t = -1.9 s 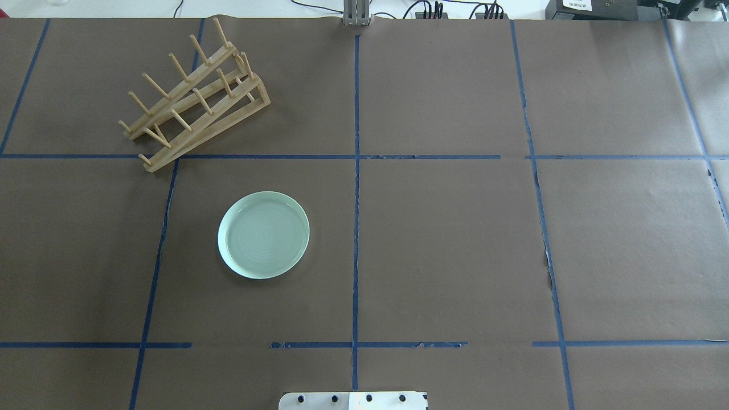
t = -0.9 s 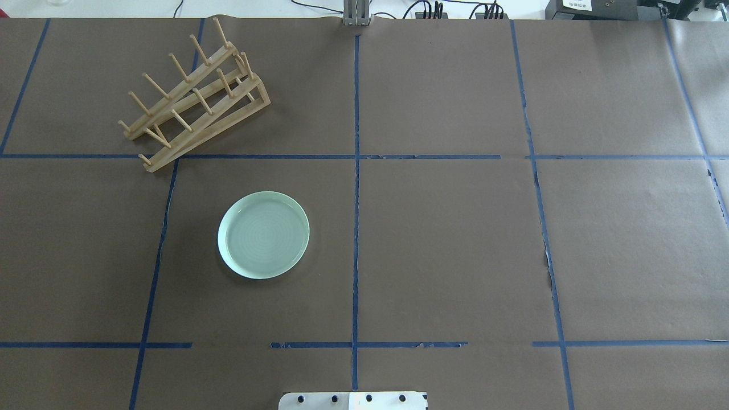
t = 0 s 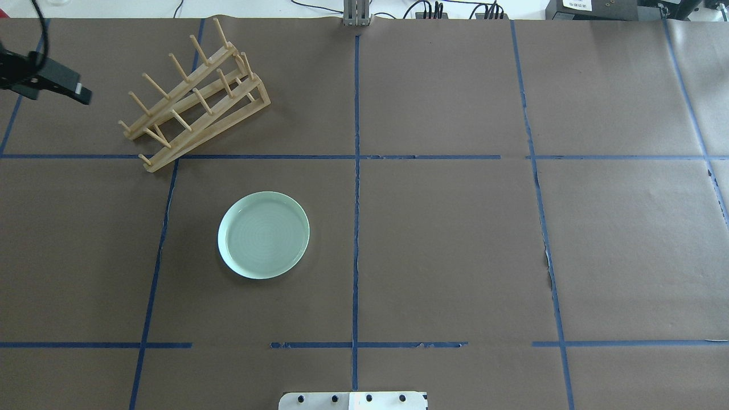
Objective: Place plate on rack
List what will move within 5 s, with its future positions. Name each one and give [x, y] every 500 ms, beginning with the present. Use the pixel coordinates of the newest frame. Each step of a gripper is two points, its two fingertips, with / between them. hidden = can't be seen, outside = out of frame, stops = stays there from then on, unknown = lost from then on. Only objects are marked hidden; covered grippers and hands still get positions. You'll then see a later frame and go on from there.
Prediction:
pale green plate: [263, 235] [263, 235] [263, 235] [263, 235] [263, 235] [263, 235] [263, 235] [259, 233] [246, 215] [213, 165] [167, 99]
black robot gripper: outside [198, 129]/[216, 108] [271, 191]/[289, 173] [287, 219]/[305, 202] [287, 221]/[305, 204] [289, 220]/[303, 207] [294, 216]/[298, 212] [289, 209]/[293, 205] [271, 184]/[276, 179] [230, 128]/[236, 123] [174, 60]/[182, 57]

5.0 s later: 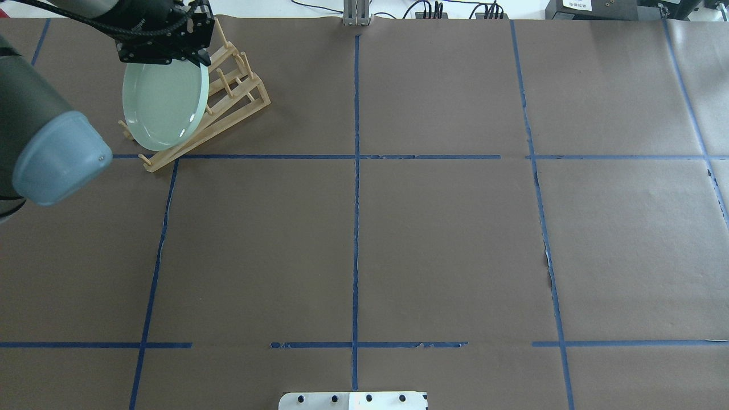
pale green plate: [166, 98] [152, 35] [161, 24] [174, 14] [197, 5] [210, 15] [209, 22] [211, 27] [214, 37] [217, 50] [222, 43]
black robot gripper: [173, 59]/[181, 56] outside outside outside outside outside outside outside [191, 10]/[199, 4] [196, 25]/[204, 16] [191, 39]/[201, 4]

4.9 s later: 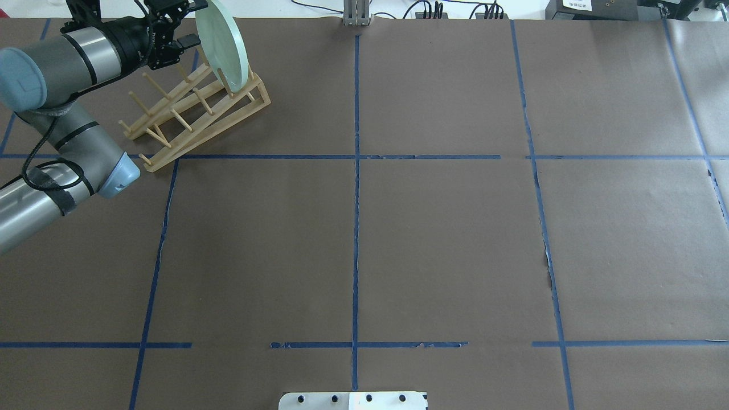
black robot gripper: [198, 40]/[206, 3] [170, 36]/[185, 4] [133, 35]/[155, 11] outside outside outside outside outside outside outside outside

